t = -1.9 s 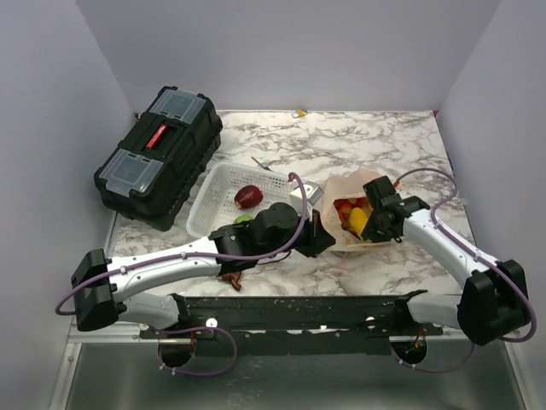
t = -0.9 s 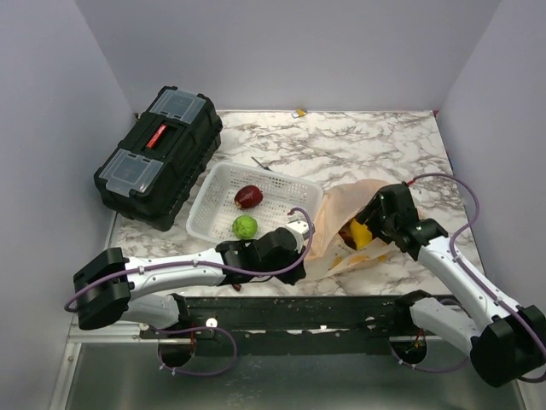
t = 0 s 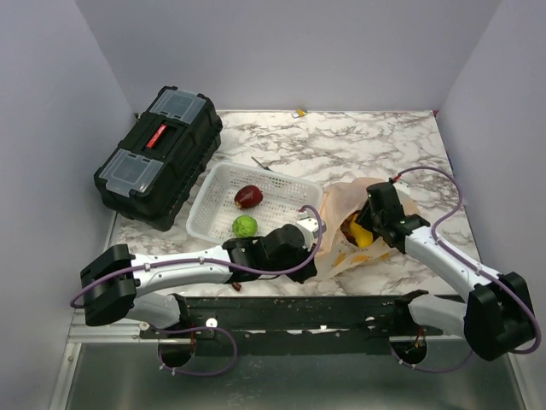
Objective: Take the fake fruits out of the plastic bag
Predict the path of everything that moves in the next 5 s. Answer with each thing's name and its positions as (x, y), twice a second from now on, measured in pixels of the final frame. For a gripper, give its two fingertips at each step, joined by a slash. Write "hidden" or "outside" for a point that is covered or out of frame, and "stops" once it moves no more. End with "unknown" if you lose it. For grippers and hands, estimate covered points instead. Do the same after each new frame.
yellow mango: (361, 234) (360, 235) (360, 236) (364, 235) (369, 223) (362, 207) (328, 192) (283, 206) (268, 226) (269, 232) (269, 234)
robot's left gripper: (317, 272)/(317, 273) (318, 273)/(318, 273) (318, 273)/(318, 274) (318, 273)/(318, 274) (318, 273)/(318, 274) (315, 270)/(322, 276) (307, 259)/(326, 276) (266, 236)/(287, 254) (247, 233)/(271, 249) stops
robot's right gripper: (359, 216)/(369, 221) (351, 221)/(370, 231) (353, 227)/(366, 233) (359, 220)/(372, 227) (367, 203)/(380, 211) (358, 186)/(371, 194) (326, 169)/(339, 176) (270, 188)/(285, 190) (256, 214)/(271, 214) (258, 219)/(273, 219) (254, 218)/(276, 217)

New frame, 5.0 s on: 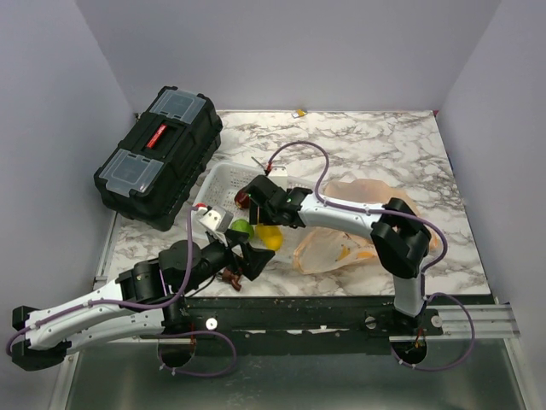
dark maroon fruit: hidden hidden hidden hidden hidden hidden hidden hidden (347, 231) (350, 228) (355, 224)
robot's left gripper: (249, 235)/(274, 251) (268, 242)/(293, 260) (289, 249)/(310, 265) (302, 259)/(303, 260) (300, 259)/(300, 259) (300, 259)/(300, 259) (300, 259)/(300, 259) (301, 261)/(301, 261) (303, 264)/(303, 264) stops
robot's right gripper: (254, 218)/(276, 218) (288, 187)/(312, 189) (345, 211)/(361, 216) (360, 231)/(369, 235) (346, 228)/(358, 232) (329, 237)/(350, 241) (323, 237)/(346, 240) (326, 247)/(350, 254) (336, 233)/(354, 240) (350, 212)/(369, 219) (350, 208)/(369, 216)

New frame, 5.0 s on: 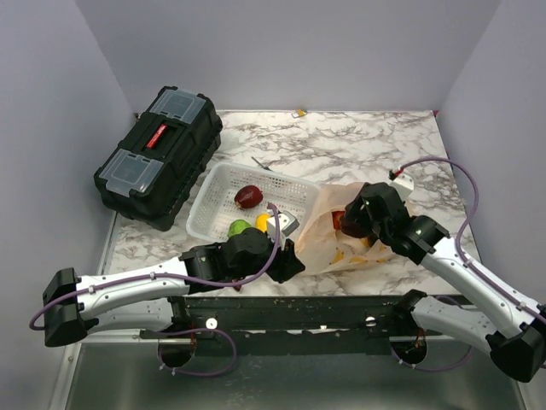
dark maroon fruit: (356, 225) (342, 196) (313, 183) (292, 202) (286, 215) (291, 219) (293, 218) stops
robot's left gripper: (301, 263)/(305, 266) (288, 251)/(307, 269) (266, 238)/(289, 258) (252, 235)/(276, 254) (253, 238)/(278, 256) (255, 239)/(280, 257) (256, 239)/(281, 258) (268, 243)/(293, 262) (280, 245)/(301, 261) (289, 258)/(289, 258) (291, 262)/(291, 262)
robot's right gripper: (350, 208)/(369, 216) (343, 175)/(362, 182) (302, 169)/(322, 172) (269, 191)/(289, 188) (278, 203)/(296, 198) (282, 212)/(300, 207) (278, 207)/(302, 200) (310, 180)/(338, 180) (345, 222)/(368, 227) (348, 228)/(362, 232) (335, 213)/(349, 217)

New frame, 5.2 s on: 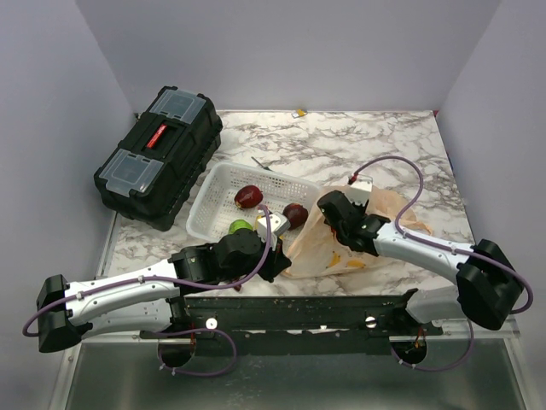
bunch of red lychees: (345, 218) (345, 218) (345, 218) (345, 218) (345, 218) (347, 219) (349, 220) (352, 215) (356, 212) (354, 215) (343, 191)
robot's left gripper: (291, 263)/(291, 263) (291, 262)/(291, 262) (293, 264)/(293, 264) (294, 265)/(294, 265) (296, 263)/(297, 264) (301, 255)/(301, 255) (302, 250)/(303, 250) (305, 253)/(305, 253) (305, 253)/(305, 253) (304, 252)/(304, 252) (298, 250)/(309, 261)
robot's right gripper: (333, 211)/(348, 214) (341, 197)/(362, 203) (339, 201)/(354, 205) (341, 201)/(355, 205) (345, 200)/(355, 202) (353, 217)/(364, 220) (361, 218)/(371, 222) (362, 201)/(372, 205) (361, 192)/(370, 196) (370, 215)/(380, 219) (356, 185)/(365, 189)

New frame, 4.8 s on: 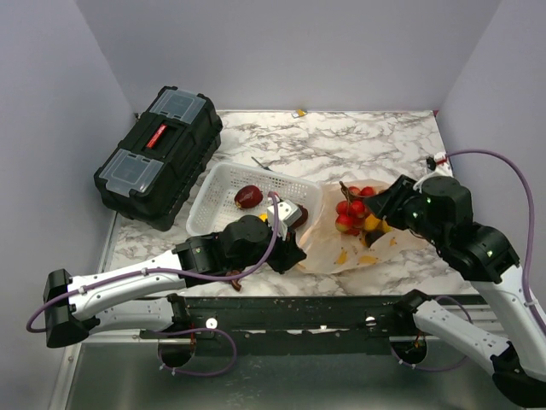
yellow mango: (269, 231) (269, 231) (269, 231) (269, 231) (269, 233) (265, 239) stops
bunch of red lychees: (354, 209) (325, 163) (299, 157) (273, 182) (264, 204) (265, 211) (266, 212) (267, 208) stops
robot's left gripper: (303, 252)/(306, 255) (288, 235)/(307, 258) (254, 193)/(281, 222) (236, 189)/(268, 214) (228, 187)/(261, 211) (229, 187)/(262, 211) (237, 189)/(268, 213) (262, 199)/(288, 226) (289, 219)/(309, 246) (293, 230)/(311, 253) (302, 240)/(307, 246)
robot's right gripper: (367, 200)/(377, 204) (338, 156)/(348, 160) (309, 147)/(317, 150) (269, 184)/(278, 187) (270, 195)/(280, 196) (271, 208)/(281, 209) (267, 205)/(278, 206) (281, 177)/(300, 180) (324, 186)/(345, 190) (324, 225)/(344, 224) (341, 232)/(358, 234)

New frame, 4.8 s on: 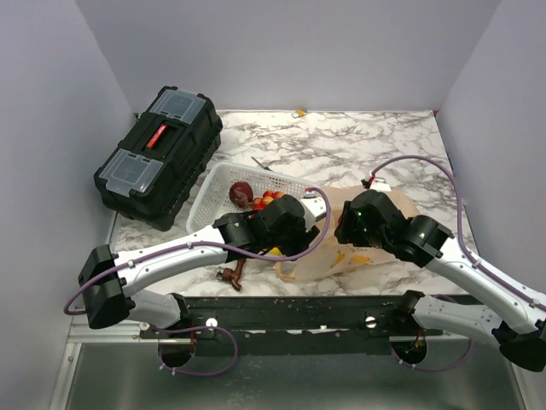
round red apple: (351, 222) (351, 222) (350, 223) (350, 223) (351, 221) (352, 225) (350, 220) (332, 195) (284, 179) (245, 190) (222, 202)
robot's left gripper: (298, 236)/(307, 247) (303, 245)/(305, 247) (306, 248)/(306, 248) (308, 249)/(308, 249) (308, 250)/(308, 250) (309, 249)/(310, 249) (309, 248)/(310, 249) (299, 230)/(309, 243) (264, 202)/(282, 221) (233, 189)/(255, 207) (229, 187)/(252, 204)
robot's right gripper: (337, 232)/(353, 233) (343, 226)/(367, 231) (343, 217)/(366, 225) (343, 214)/(366, 222) (344, 215)/(361, 220) (350, 215)/(367, 222) (349, 216)/(366, 222) (334, 185)/(351, 190) (280, 174)/(296, 178) (219, 182)/(235, 183) (214, 199)/(230, 199)

